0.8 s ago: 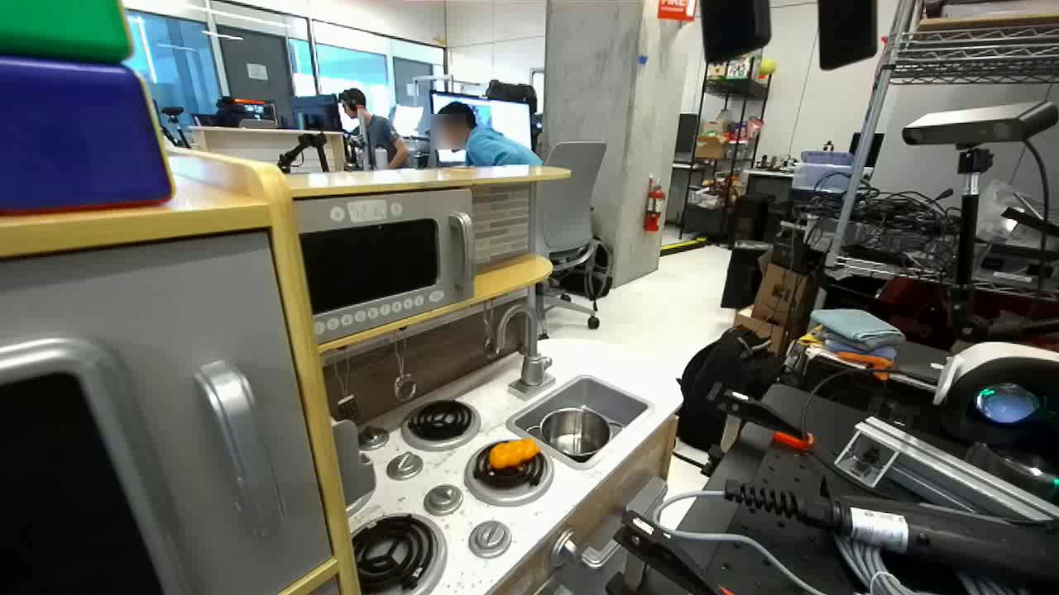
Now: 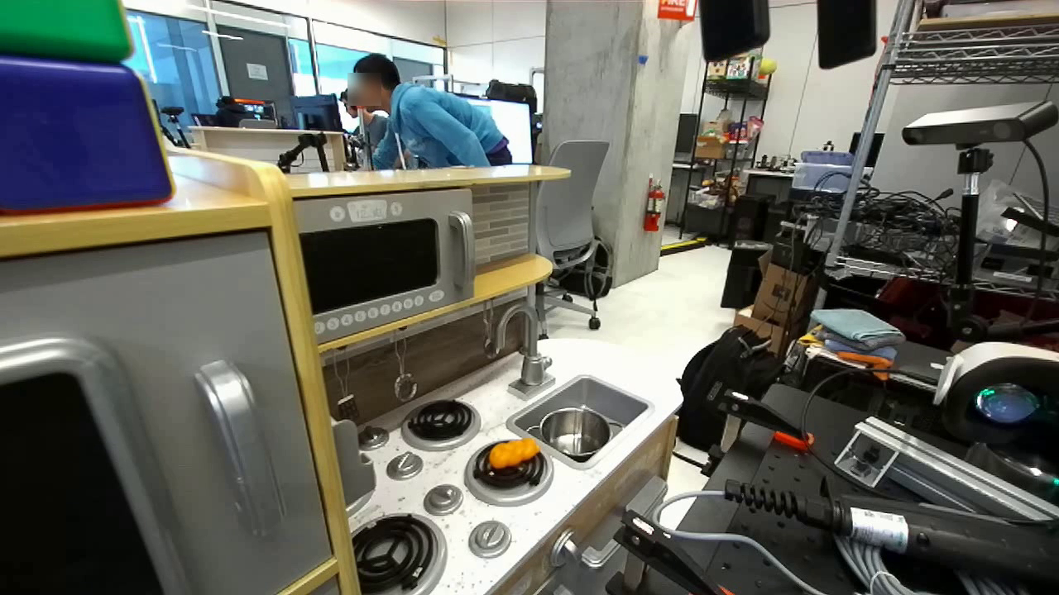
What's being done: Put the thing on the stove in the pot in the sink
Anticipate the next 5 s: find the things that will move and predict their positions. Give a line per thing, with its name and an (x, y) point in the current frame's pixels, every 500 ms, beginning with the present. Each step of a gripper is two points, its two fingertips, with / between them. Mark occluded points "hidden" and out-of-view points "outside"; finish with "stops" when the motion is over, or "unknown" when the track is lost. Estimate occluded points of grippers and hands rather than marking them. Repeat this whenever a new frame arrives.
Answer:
gripper: (848, 59)/(742, 52) (848, 59)/(742, 52) (727, 177)/(627, 209) (606, 334)/(515, 359) (593, 354)/(514, 372) (566, 366)/(491, 375) (576, 403)/(516, 406) (581, 405)/(525, 408) (602, 419)/(547, 420) (606, 443)/(553, 441) (578, 441)/(527, 432)

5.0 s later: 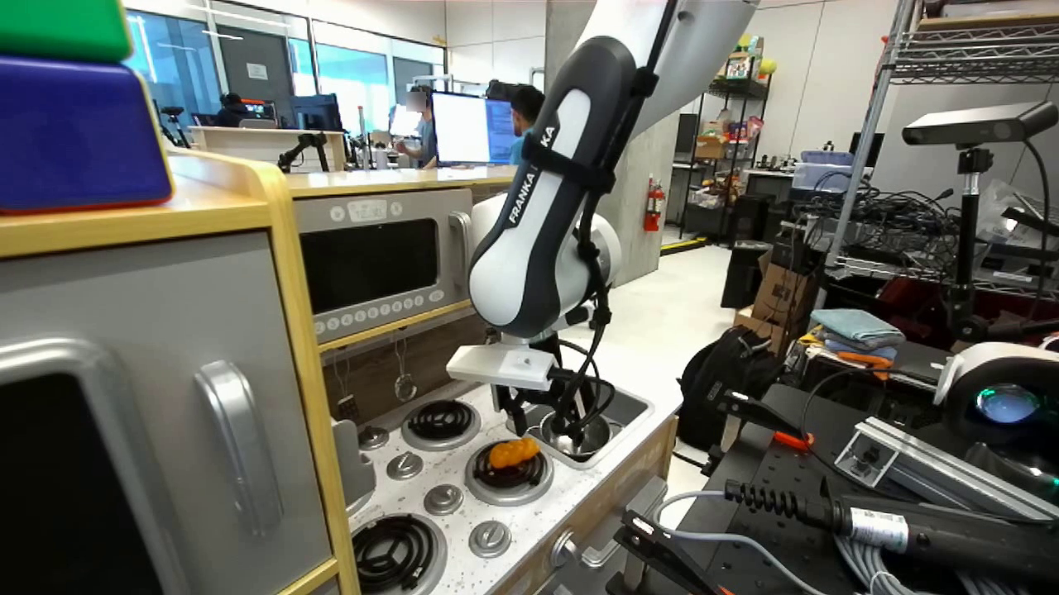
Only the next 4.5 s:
orange toy food piece: (513, 453) (513, 451) (511, 455) (512, 455) (513, 456) (536, 433) (574, 419) (581, 424) (576, 434) (571, 443)
gripper: (578, 441)/(527, 432) (555, 456)/(505, 441) (535, 451)/(487, 431) (545, 465)/(499, 447) (531, 463)/(505, 453) (551, 445)/(529, 436) (593, 417)/(573, 408) (601, 436)/(583, 428) (584, 446)/(567, 437) (581, 438)/(544, 422)

